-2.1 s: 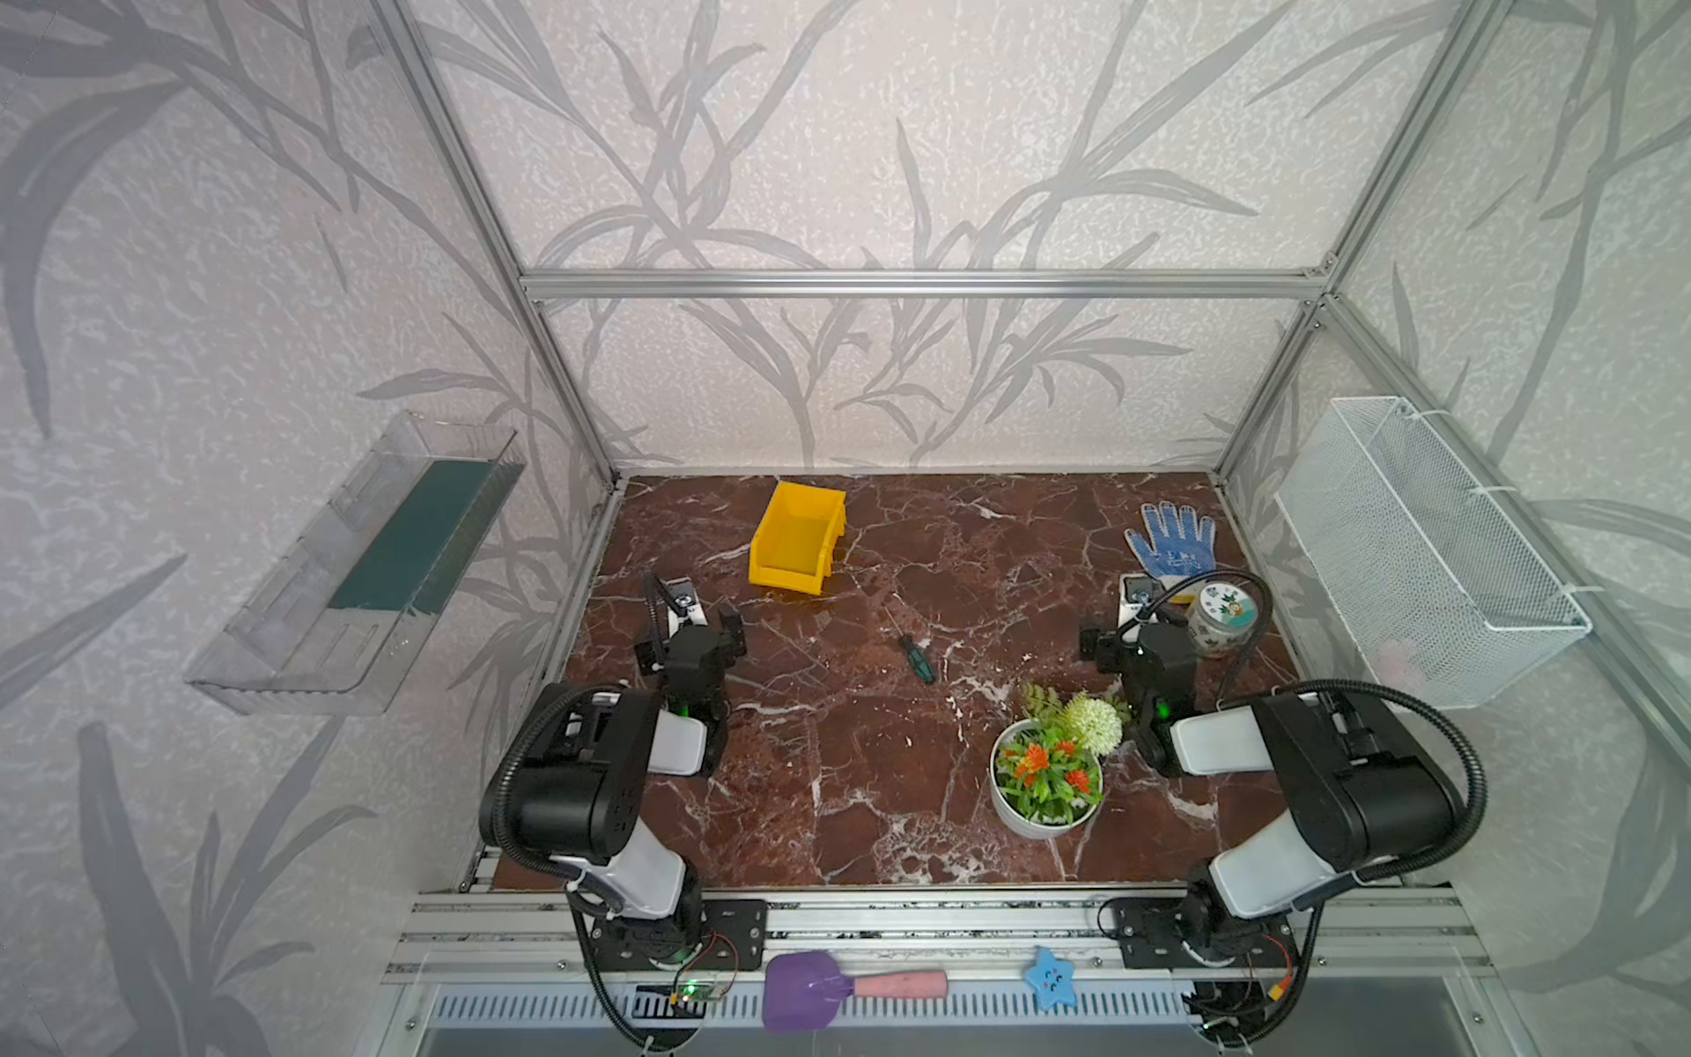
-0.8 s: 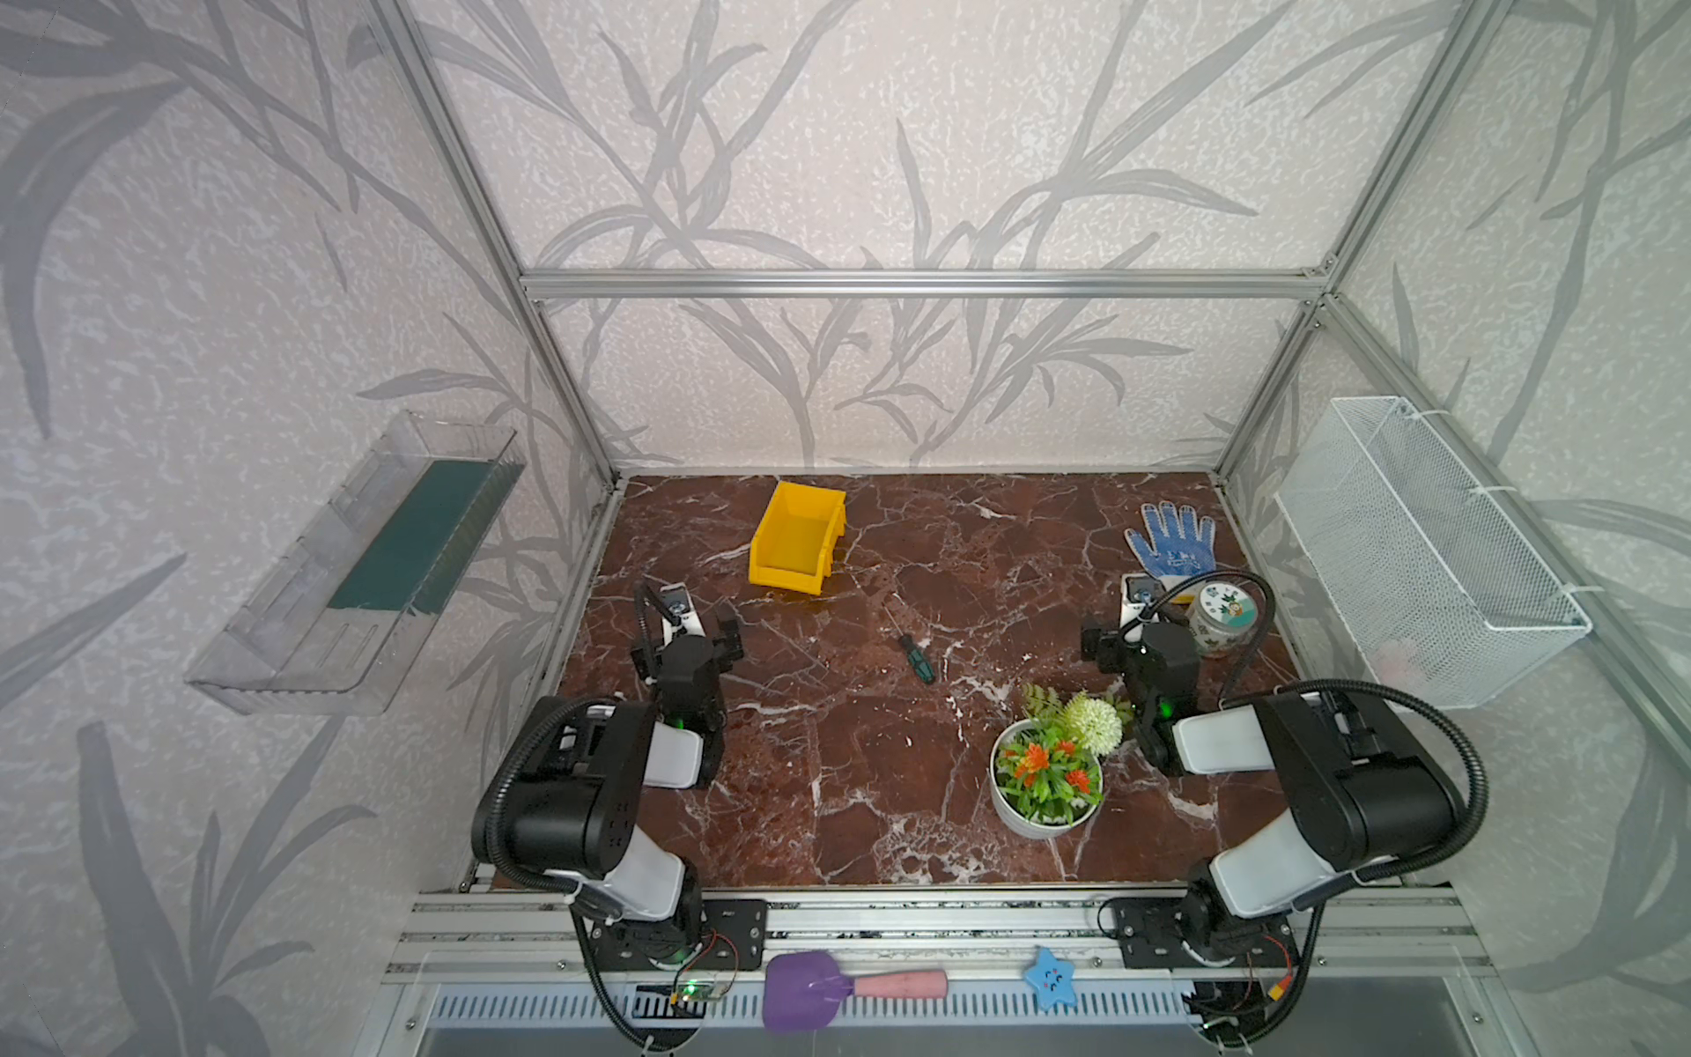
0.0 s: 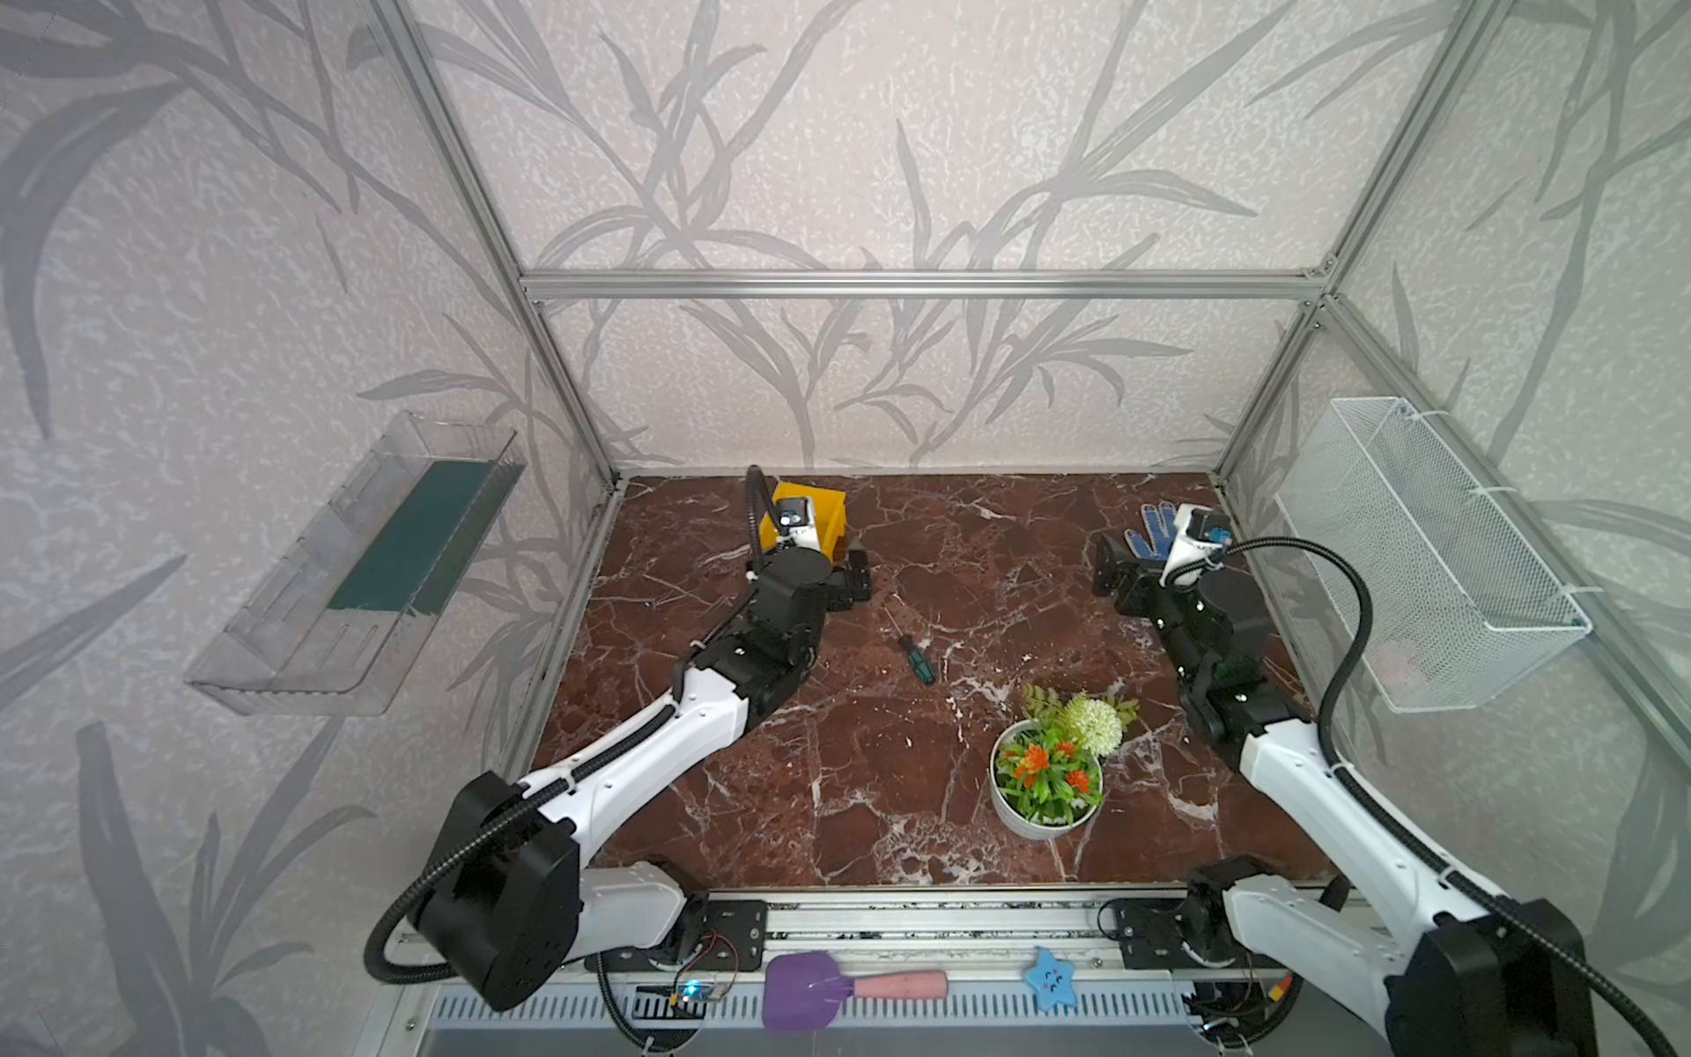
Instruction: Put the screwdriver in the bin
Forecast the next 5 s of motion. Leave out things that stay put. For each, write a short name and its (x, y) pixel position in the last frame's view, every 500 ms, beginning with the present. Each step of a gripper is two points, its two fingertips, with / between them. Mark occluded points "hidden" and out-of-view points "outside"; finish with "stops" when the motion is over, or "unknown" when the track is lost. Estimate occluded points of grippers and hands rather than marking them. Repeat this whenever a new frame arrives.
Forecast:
left gripper: (758, 558)/(859, 552) (829, 602)/(905, 605) (871, 649)/(923, 653) (893, 686)/(938, 669) (904, 692)/(941, 671) (904, 690)/(936, 672) (895, 674)/(923, 662) (839, 609)/(864, 602) (786, 557)/(809, 549) stops
right gripper: (1102, 542)/(1184, 547) (1040, 568)/(1105, 578) (1011, 601)/(1064, 615) (1020, 594)/(1070, 614) (1028, 592)/(1075, 613) (1031, 590)/(1080, 613) (1033, 595)/(1080, 614) (1004, 601)/(1053, 614) (968, 596)/(1020, 604) stops

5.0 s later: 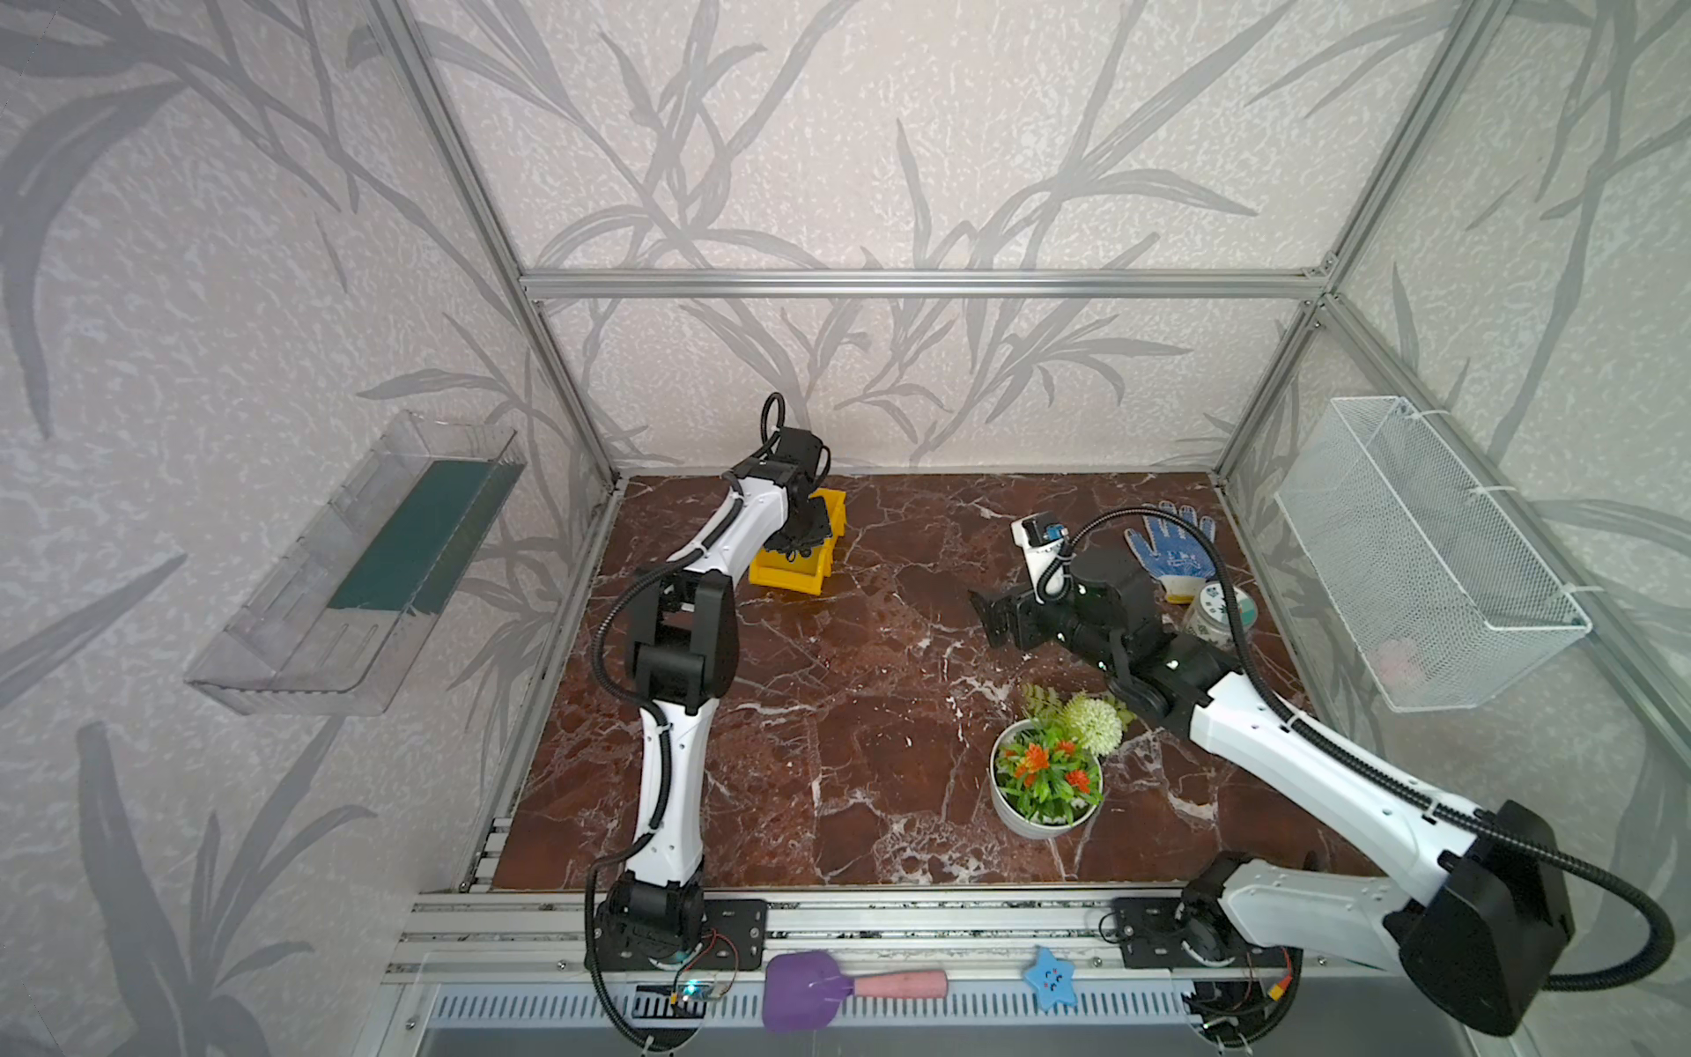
left gripper: (790, 558)/(811, 552) (785, 558)/(819, 552) (770, 535)/(812, 522) (737, 544)/(782, 536) (672, 589)/(744, 570) (632, 622)/(720, 595) (645, 640)/(731, 614) (647, 654)/(735, 626) (630, 643)/(723, 613) stops
right gripper: (972, 595)/(1023, 600) (975, 595)/(1025, 600) (997, 588)/(1052, 596) (1086, 579)/(1152, 584) (1108, 617)/(1188, 628) (1121, 638)/(1211, 654) (1119, 633)/(1211, 650) (1117, 638)/(1216, 659) (1106, 636)/(1204, 649) (1090, 641)/(1182, 644) (1090, 632)/(1176, 634)

